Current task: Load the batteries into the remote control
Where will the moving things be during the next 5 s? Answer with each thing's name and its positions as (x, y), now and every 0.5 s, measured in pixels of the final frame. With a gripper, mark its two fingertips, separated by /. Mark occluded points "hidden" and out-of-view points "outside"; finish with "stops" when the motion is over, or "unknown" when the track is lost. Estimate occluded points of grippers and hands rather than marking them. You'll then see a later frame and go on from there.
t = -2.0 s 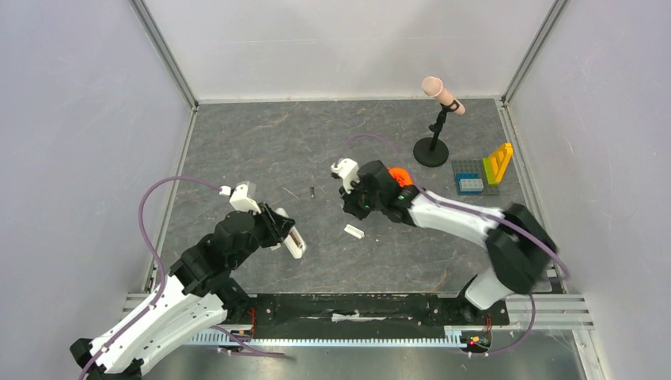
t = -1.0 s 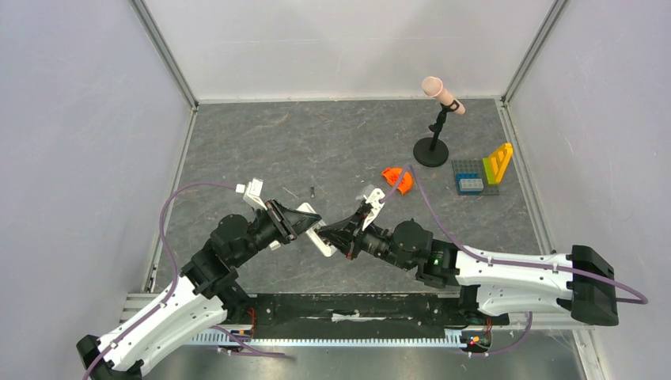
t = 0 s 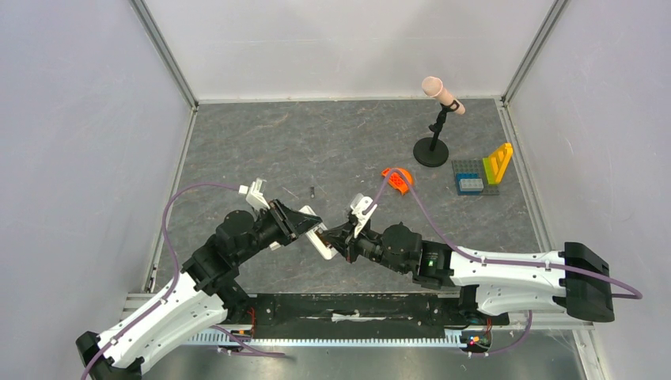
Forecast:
white remote control: (318, 233) (317, 235) (317, 235) (317, 235) (317, 234) (317, 235) (320, 237) (325, 240) (325, 240) (308, 232) (284, 227)
small dark battery: (322, 236) (322, 239) (321, 239) (320, 237) (320, 237) (321, 238) (324, 241) (328, 246) (329, 247) (313, 239) (290, 234)
robot's left gripper: (317, 220)/(320, 218) (316, 222)/(319, 220) (316, 222)/(319, 220) (316, 221)/(319, 219) (316, 221)/(319, 220) (316, 221)/(320, 220) (321, 223)/(324, 223) (326, 227)/(330, 227) (329, 227)/(332, 228) (324, 227)/(328, 227) (275, 211)/(280, 210)
robot's right gripper: (322, 233)/(323, 232) (322, 235)/(323, 234) (322, 237)/(325, 233) (322, 242)/(339, 227) (327, 244)/(345, 243) (322, 242)/(330, 256) (322, 240)/(326, 259) (327, 237)/(330, 256) (328, 245)/(329, 257) (328, 242)/(330, 259) (326, 219)/(344, 220)

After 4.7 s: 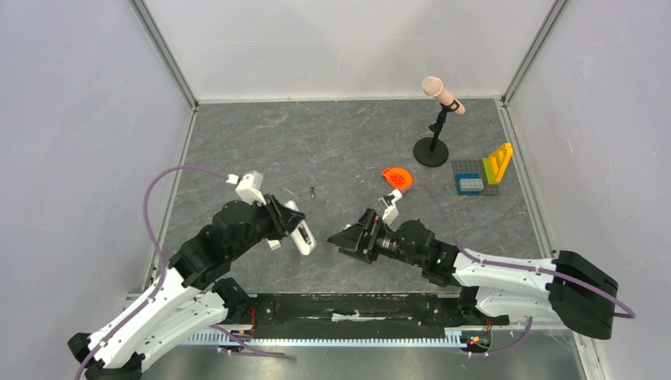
white remote control: (298, 228) (271, 226) (260, 226) (260, 226) (260, 226) (262, 227) (270, 229) (292, 232) (323, 236) (334, 225) (324, 219)
small dark battery: (304, 235) (277, 232) (266, 231) (266, 231) (267, 231) (268, 232) (275, 234) (296, 237) (327, 242) (339, 232) (330, 223)
small dark battery: (312, 192) hidden hidden hidden hidden hidden hidden hidden (350, 229) (351, 230) (338, 226)
robot's left gripper: (298, 215)/(302, 214) (259, 212)/(264, 210) (255, 214)/(260, 212) (255, 214)/(260, 212) (255, 214)/(260, 212) (257, 215)/(263, 213) (266, 216)/(271, 215) (288, 218)/(293, 217) (326, 222)/(329, 224) (337, 209)/(338, 211) (323, 201)/(324, 202)
robot's right gripper: (328, 240)/(339, 249) (313, 209)/(332, 206) (304, 202)/(322, 196) (309, 193)/(315, 192) (317, 183)/(321, 183) (316, 188)/(325, 186) (323, 189)/(323, 189) (345, 210)/(345, 210) (352, 228)/(352, 227) (358, 230)/(358, 229) (342, 234)/(343, 233)

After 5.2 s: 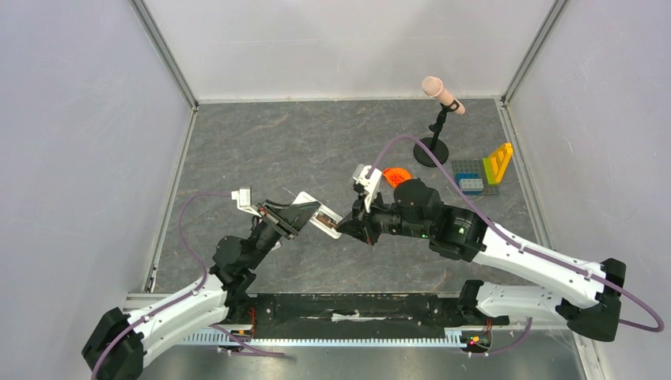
small dark battery: (331, 224) (327, 222) (322, 221) (319, 220) (317, 218) stops
robot's left gripper: (317, 201)/(318, 201) (316, 202)/(316, 202) (315, 202)/(316, 202) (314, 202)/(315, 202) (312, 202)/(311, 201) (311, 200)/(308, 198) stops
robot's right gripper: (337, 226)/(337, 225) (331, 228)/(332, 227) (328, 223)/(329, 221) (325, 222)/(328, 219) (320, 220)/(329, 210) (333, 216)/(357, 200) (325, 214)/(342, 209) (320, 209)/(334, 209) (330, 205)/(348, 203) (319, 218)/(336, 216) (320, 215)/(335, 214)

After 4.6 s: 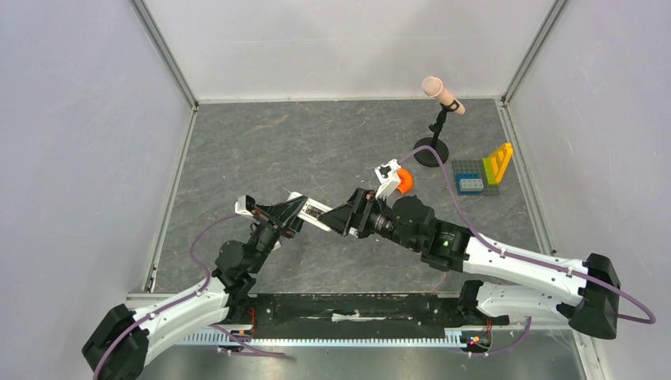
white remote control: (312, 212) (312, 212) (315, 213) (310, 213) (312, 214) (312, 217) (315, 230) (320, 250) (324, 248) (326, 245) (329, 248)
small dark battery: (317, 212) (317, 212) (319, 213) (316, 213) (317, 215) (317, 217) (320, 232) (324, 255) (328, 251) (331, 248) (334, 251)
small dark battery: (316, 215) (316, 215) (318, 216) (315, 216) (316, 217) (316, 220) (318, 235) (322, 257) (326, 253) (329, 250) (332, 253)
robot's left gripper: (309, 198)/(305, 196) (309, 199)/(306, 196) (311, 200)/(308, 197) (308, 200)/(305, 197) (310, 202)/(307, 199) (309, 202)/(307, 200) (310, 215)/(311, 214) (320, 241)/(323, 240) (323, 243)/(327, 242) (322, 233)/(325, 231) (326, 239)/(329, 235)
robot's right gripper: (320, 216)/(336, 215) (319, 217)/(331, 217) (320, 219)/(325, 219) (319, 215)/(334, 216) (319, 217)/(328, 218) (316, 217)/(332, 218) (341, 214)/(360, 212) (359, 235)/(374, 226) (359, 240)/(373, 228) (359, 233)/(365, 228) (361, 232)/(365, 229)

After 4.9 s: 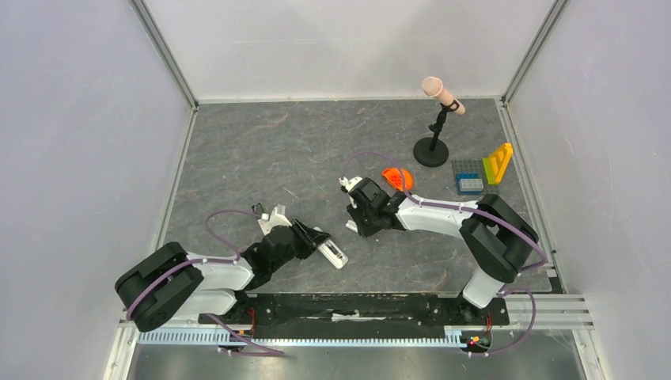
white battery cover: (355, 228) hidden hidden hidden hidden hidden hidden (343, 204) (349, 218) (358, 227) (354, 222)
robot's left gripper: (326, 237)/(329, 234) (324, 242)/(332, 232) (316, 247)/(328, 234) (305, 256)/(319, 242) (296, 259)/(311, 245) (296, 257)/(310, 243) (297, 250)/(311, 238) (314, 220)/(325, 217) (329, 190)/(334, 197) (338, 193)/(330, 202) (343, 199)/(331, 209)
robot's right gripper: (361, 231)/(365, 229) (362, 232)/(364, 230) (362, 232)/(364, 231) (355, 225)/(361, 221) (357, 233)/(362, 228) (359, 233)/(361, 230) (356, 225)/(356, 225) (340, 209)/(340, 209) (353, 227)/(353, 227) (367, 235)/(367, 235) (362, 226)/(362, 226)

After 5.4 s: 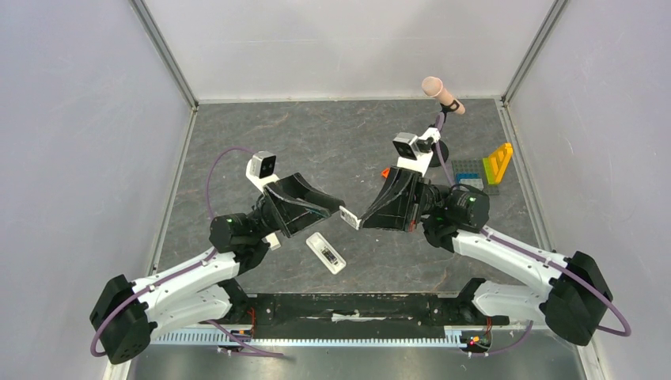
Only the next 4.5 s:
white battery cover: (350, 217) (344, 213) (335, 209) (335, 211) (335, 213) (339, 216) (343, 219) (345, 222) (346, 223) (347, 232)
robot's left gripper: (343, 203)/(330, 211) (340, 204)/(331, 210) (342, 209)/(334, 214) (339, 211)/(338, 212) (335, 214)/(335, 214) (346, 220)/(346, 220) (348, 225)/(348, 225) (348, 225)/(348, 225) (347, 225)/(347, 225) (337, 224)/(345, 224)
robot's right gripper: (358, 221)/(358, 221) (352, 215)/(352, 215) (344, 207)/(344, 207) (346, 208)/(346, 208) (365, 224)/(353, 216) (338, 210)/(345, 200) (345, 217)/(355, 206) (351, 224)/(356, 219) (352, 223)/(353, 222) (355, 232)/(356, 231)

